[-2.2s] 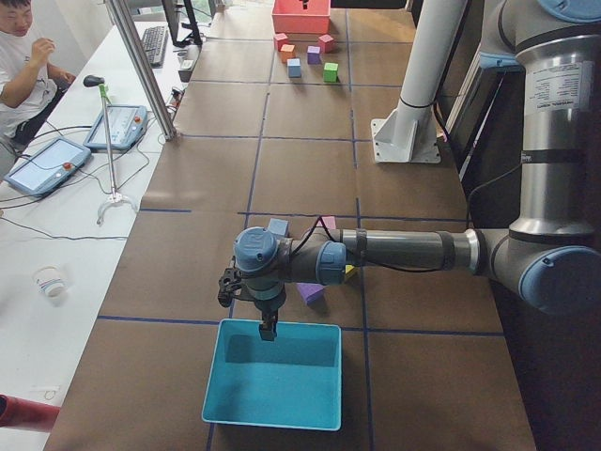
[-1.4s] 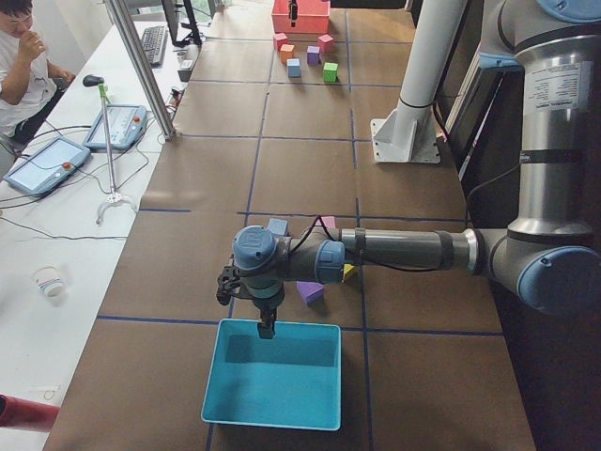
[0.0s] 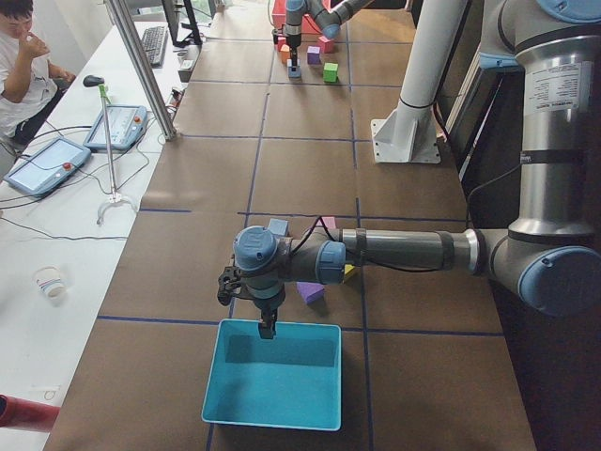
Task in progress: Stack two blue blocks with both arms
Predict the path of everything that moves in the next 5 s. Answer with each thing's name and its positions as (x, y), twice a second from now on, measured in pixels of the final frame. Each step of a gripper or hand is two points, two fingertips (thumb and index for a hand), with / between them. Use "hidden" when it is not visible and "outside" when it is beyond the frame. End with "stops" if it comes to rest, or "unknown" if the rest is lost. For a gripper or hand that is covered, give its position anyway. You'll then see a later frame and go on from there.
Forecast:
blue block: (294, 68) (293, 68) (288, 84) (283, 110) (280, 127) (281, 133) stops
hand on the left: (31, 35)/(42, 42) (30, 33)/(41, 44) (29, 33)/(41, 44) (28, 34)/(39, 44) (27, 35)/(39, 44) (27, 34)/(39, 44) (26, 34)/(39, 44) (21, 32)/(29, 29) (18, 31)/(23, 24) stops
robot's left gripper: (273, 333)/(279, 300) (273, 333)/(279, 300) (273, 332)/(279, 299) (272, 331)/(278, 298) (273, 331)/(279, 298) (271, 328)/(278, 296) (262, 318)/(270, 286) (244, 302)/(254, 272) (244, 280)/(255, 251) (259, 251)/(268, 226) (273, 238)/(279, 216)
robot's right gripper: (297, 75)/(296, 65) (297, 77)/(296, 71) (287, 88)/(287, 82) (277, 125)/(279, 117) (281, 137)/(284, 128) (281, 140)/(285, 127) (259, 115)/(264, 103) (258, 60)/(258, 50) (288, 21)/(283, 13) (308, 11)/(303, 3) (309, 11)/(304, 4)

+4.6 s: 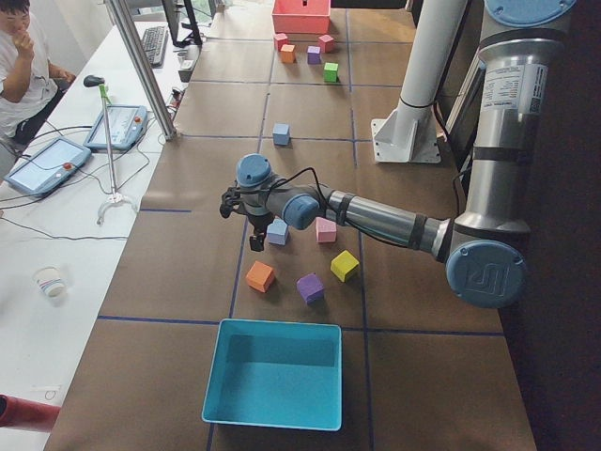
blue block: (277, 231) (277, 231) (276, 224) (275, 203) (273, 182) (274, 163) (276, 147) (279, 131) (280, 123) stops
hand on the left: (18, 33)/(23, 26) (17, 34)/(22, 28) (16, 35)/(21, 30) (15, 36)/(21, 33) (13, 36)/(20, 36) (14, 37)/(21, 37) (17, 37)/(23, 35) (19, 37)/(25, 34) (21, 37)/(27, 34) (21, 38)/(30, 37) (31, 49)/(41, 49)
robot's left gripper: (261, 249)/(270, 224) (274, 237)/(280, 216) (279, 238)/(285, 218) (278, 241)/(283, 223) (274, 209)/(277, 198) (279, 149)/(281, 139) (280, 128)/(282, 119) (281, 130)/(283, 122) (280, 130)/(284, 118) (274, 125)/(278, 110) (247, 165)/(257, 148)

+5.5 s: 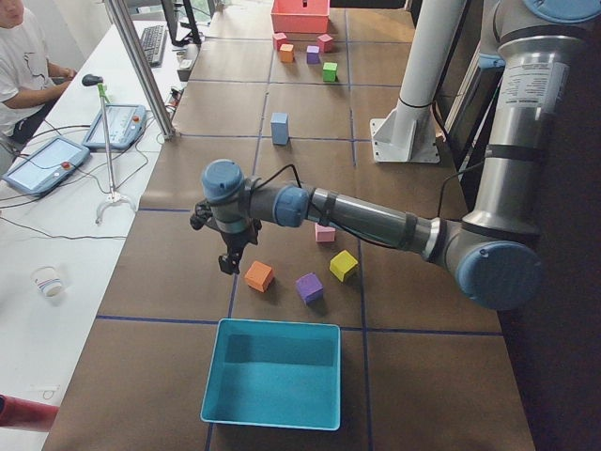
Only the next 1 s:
robot's left gripper: (238, 270)/(254, 244) (270, 343)/(281, 310) (274, 359)/(285, 325)

